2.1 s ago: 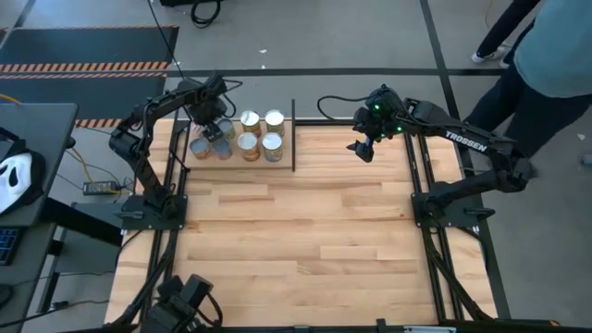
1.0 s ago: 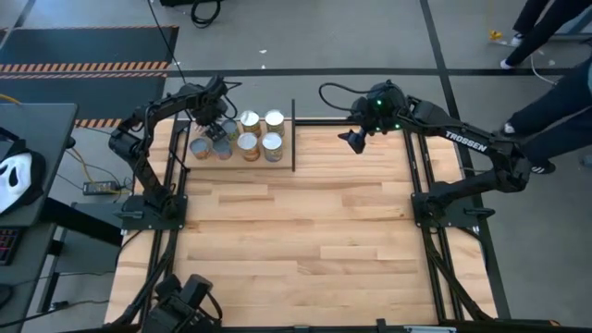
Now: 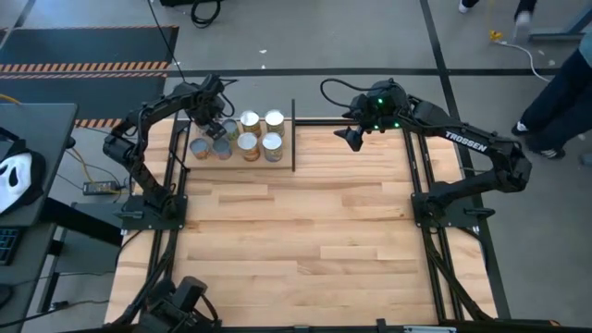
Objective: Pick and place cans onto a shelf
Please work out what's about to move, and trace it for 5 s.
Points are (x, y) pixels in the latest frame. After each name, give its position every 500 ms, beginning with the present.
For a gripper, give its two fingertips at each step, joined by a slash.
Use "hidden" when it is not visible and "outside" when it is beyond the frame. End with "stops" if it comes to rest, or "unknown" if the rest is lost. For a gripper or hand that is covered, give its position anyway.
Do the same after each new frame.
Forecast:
robot's left gripper: (201, 119)/(212, 131) (202, 120)/(212, 131) (201, 117)/(212, 130) (204, 120)/(212, 131) (201, 118)/(212, 133) (197, 116)/(208, 132) (211, 113)/(221, 130) (226, 119)/(228, 122) (226, 129)/(226, 129) stops

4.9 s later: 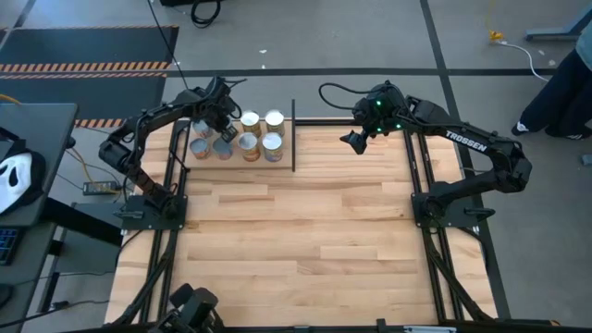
robot's left gripper: (225, 127)/(225, 127) (222, 129)/(222, 129) (222, 128)/(222, 128) (225, 127)/(225, 127) (222, 121)/(222, 121) (224, 123)/(224, 123) (225, 121)/(225, 121) (232, 103)/(232, 103) (244, 116)/(244, 117) (232, 139)/(232, 139) (222, 173)/(222, 173)
robot's right gripper: (340, 140)/(349, 125) (340, 140)/(349, 126) (340, 140)/(349, 125) (340, 140)/(349, 125) (341, 142)/(349, 126) (340, 142)/(349, 127) (340, 142)/(349, 127) (329, 129)/(333, 113) (336, 137)/(336, 137) (377, 156)/(377, 155) (395, 180)/(394, 179)

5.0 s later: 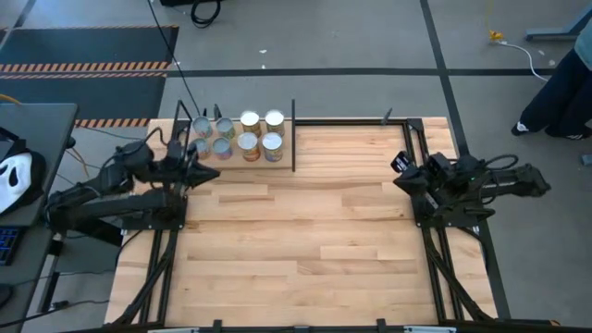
robot's left gripper: (222, 173)/(222, 173) (217, 181)/(217, 181) (225, 184)/(225, 184) (234, 186)/(234, 186) (225, 185)/(225, 185) (232, 186)/(232, 186) (228, 192)/(228, 192) stops
robot's right gripper: (395, 180)/(394, 179) (393, 174)/(393, 173) (382, 169)/(381, 168) (371, 177)/(371, 176) stops

